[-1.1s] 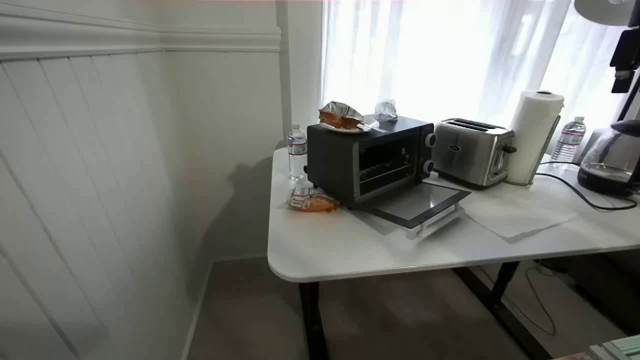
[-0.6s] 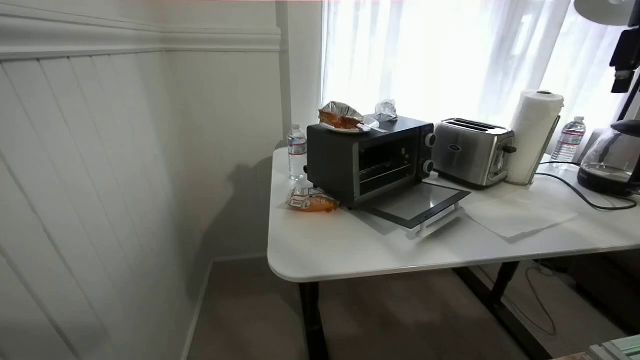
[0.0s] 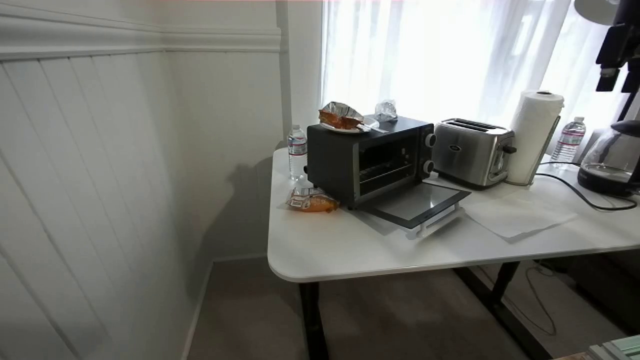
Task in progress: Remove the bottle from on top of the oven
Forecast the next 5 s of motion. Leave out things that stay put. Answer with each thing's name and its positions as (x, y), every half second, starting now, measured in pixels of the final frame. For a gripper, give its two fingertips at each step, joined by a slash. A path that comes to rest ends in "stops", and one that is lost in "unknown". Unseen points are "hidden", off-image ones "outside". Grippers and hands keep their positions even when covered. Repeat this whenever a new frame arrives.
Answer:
crumpled clear plastic bottle: (386, 111) (386, 111) (386, 111) (386, 111) (386, 111) (386, 111) (386, 110) (386, 109) (388, 95) (410, 83) (428, 82)
gripper: (629, 92)/(605, 92) (571, 83)/(537, 72) (509, 78)/(475, 62) (503, 78)/(469, 61) (466, 84)/(434, 68) (424, 93)/(397, 77) (402, 102)/(388, 91) (394, 103)/(391, 100) (391, 87)/(391, 87) (409, 73)/(409, 73) (433, 80)/(432, 80)

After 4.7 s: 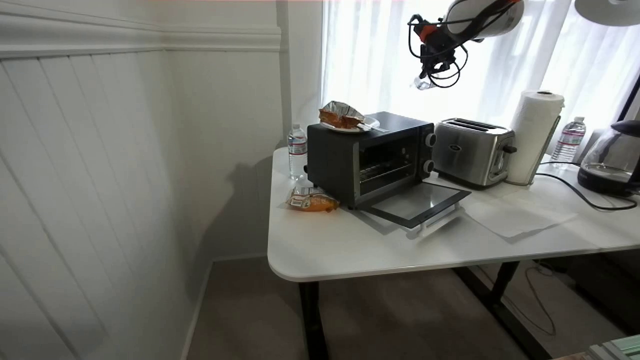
crumpled clear plastic bottle: (424, 82) (432, 82) (438, 87) (440, 99) (433, 115) (427, 128) hidden hidden hidden hidden hidden
gripper: (423, 77)/(422, 77) (432, 82)/(432, 82) (433, 84)/(432, 84) (435, 97)/(435, 97) (428, 109)/(428, 109) (428, 121)/(428, 120) (433, 114)/(424, 108) (444, 91)/(424, 85) (442, 67)/(417, 60) (448, 58)/(420, 50) (469, 48)/(444, 38)

